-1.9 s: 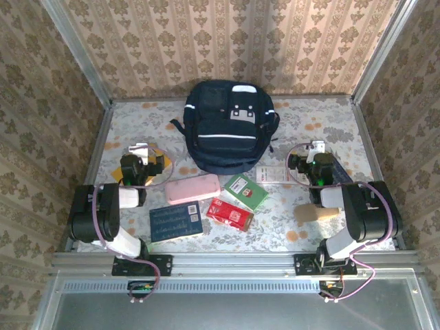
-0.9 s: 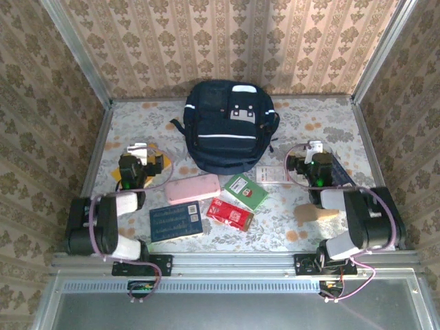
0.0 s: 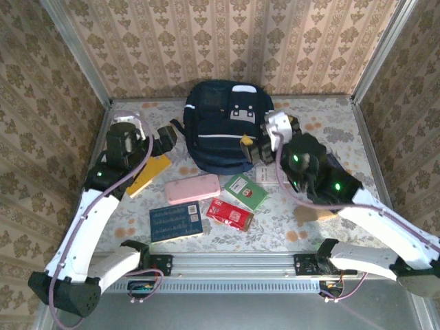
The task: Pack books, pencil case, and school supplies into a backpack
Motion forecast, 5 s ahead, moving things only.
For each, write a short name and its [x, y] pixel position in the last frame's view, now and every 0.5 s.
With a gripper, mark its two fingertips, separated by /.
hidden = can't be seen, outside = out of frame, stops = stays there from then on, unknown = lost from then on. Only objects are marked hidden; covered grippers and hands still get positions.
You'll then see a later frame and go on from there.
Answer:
navy backpack: [229, 126] [229, 126] [229, 126] [229, 127] [229, 127] [229, 125] [226, 124] [218, 124] [211, 124] [207, 125] [208, 129]
left gripper: [171, 126]/[140, 117] [190, 136]/[176, 123] [209, 146]/[213, 129] [222, 153]/[236, 134] [223, 157]/[234, 140] [220, 151]/[225, 143] [216, 144]/[219, 139] [205, 132]/[208, 127] [194, 120]/[198, 116] [187, 115]/[191, 111] [188, 121]/[192, 116]
right gripper: [243, 137]/[282, 116] [251, 133]/[280, 112] [259, 130]/[278, 109] [263, 129]/[276, 109] [263, 132]/[273, 115] [262, 135]/[268, 121] [261, 141]/[261, 125] [255, 148]/[259, 134] [248, 154]/[257, 143] [243, 161]/[253, 151] [239, 168]/[248, 159]

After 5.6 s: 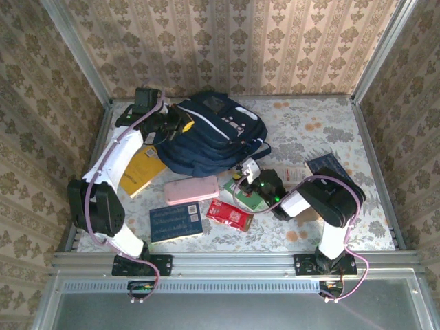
navy backpack: [210, 134] [211, 134] [212, 135] [213, 136] [214, 137] [215, 137] [215, 137] [215, 138] [217, 137] [218, 136] [220, 134]
right gripper: [234, 177]/[241, 168] [233, 173]/[237, 169] [232, 173]/[237, 170] [232, 174]/[236, 170] [231, 175]/[235, 171] [224, 177]/[228, 173] [218, 179]/[221, 175] [211, 181]/[214, 177] [209, 177]/[212, 174] [207, 174]/[210, 170] [212, 173]/[217, 169]

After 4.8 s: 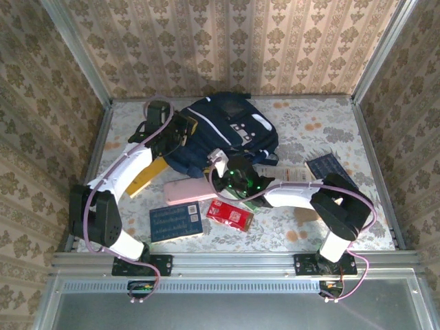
navy backpack: [219, 135] [220, 134] [221, 133] [221, 133] [221, 133] [221, 133] [222, 132] [225, 131] [230, 131] [233, 130] [234, 129]
left gripper: [193, 127]/[197, 122] [194, 129]/[197, 124] [196, 129]/[199, 124] [197, 129]/[200, 124] [196, 129]/[200, 124] [195, 129]/[199, 124] [196, 127]/[200, 122] [202, 122]/[206, 118] [207, 121]/[211, 117] [211, 132]/[214, 125] [214, 150]/[214, 138]
right gripper: [206, 172]/[209, 168] [217, 177]/[223, 169] [221, 178]/[228, 170] [219, 174]/[224, 169] [218, 171]/[222, 167] [230, 170]/[234, 163] [234, 160]/[242, 151] [225, 140]/[236, 131] [222, 130]/[235, 121] [224, 125]/[234, 117] [228, 118]/[234, 112]

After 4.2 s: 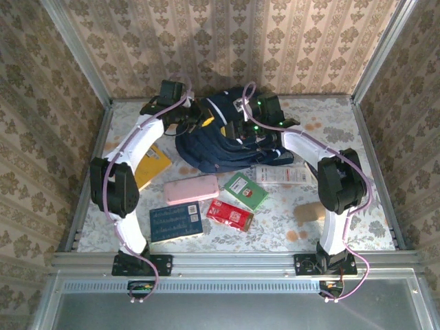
navy backpack: [232, 131] [233, 129] [235, 128] [236, 127] [236, 126] [238, 126] [239, 126] [241, 127] [242, 128] [245, 129] [251, 131]
left gripper: [209, 122]/[213, 118] [212, 140]/[214, 130] [215, 157]/[214, 143] [219, 163]/[221, 150] [226, 159]/[229, 151] [228, 155]/[230, 151] [223, 156]/[225, 152] [218, 156]/[221, 152] [214, 157]/[217, 153] stops
right gripper: [221, 129]/[234, 120] [226, 122]/[234, 115] [230, 115]/[234, 110] [232, 111]/[235, 107] [232, 109]/[236, 105] [232, 109]/[236, 105] [232, 110]/[235, 105] [232, 111]/[235, 106] [232, 113]/[235, 108] [236, 116]/[240, 110] [247, 122]/[252, 113]

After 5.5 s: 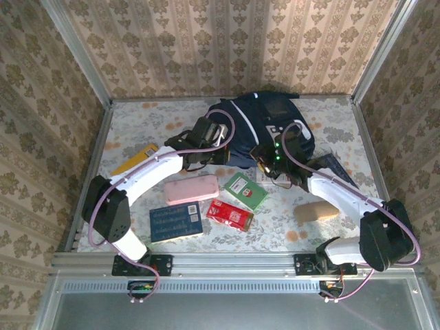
navy backpack: [260, 130] [265, 128] [264, 128] [263, 129] [262, 129] [259, 129] [255, 128] [252, 126] [251, 125] [252, 127] [254, 131]
left gripper: [227, 157]/[228, 153] [235, 156]/[236, 151] [227, 158]/[228, 153] [218, 159]/[219, 155] [219, 160]/[220, 156] [220, 160]/[221, 155] [225, 158]/[226, 153] [224, 156]/[226, 152] [219, 154]/[221, 149] [219, 156]/[221, 151] [221, 159]/[223, 155]
right gripper: [260, 169]/[252, 154] [255, 163]/[250, 148] [246, 150]/[245, 138] [236, 138]/[241, 128] [237, 137]/[241, 128] [241, 132]/[244, 127] [245, 116]/[248, 111] [246, 108]/[249, 104] [245, 107]/[248, 102] [251, 117]/[255, 110] [259, 129]/[263, 120]

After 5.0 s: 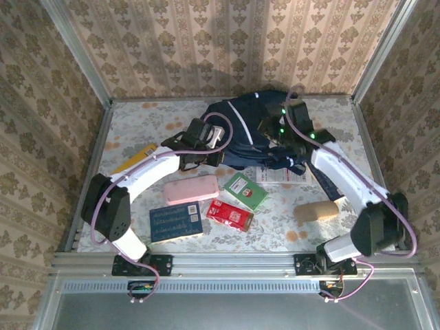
navy backpack: [254, 131] [258, 131] [261, 131] [263, 131] [263, 129] [262, 124] [263, 123] stops
left gripper: [221, 159]/[223, 155] [228, 159]/[230, 154] [234, 158]/[237, 153] [240, 158]/[242, 153] [240, 157]/[242, 152] [238, 154]/[240, 149] [237, 151]/[239, 146] stops
right gripper: [259, 129]/[263, 120] [258, 145]/[258, 131] [257, 160]/[253, 141] [254, 167]/[250, 146] [253, 154]/[250, 142] [252, 142]/[250, 136] [254, 138]/[251, 133] [255, 134]/[252, 130] stops

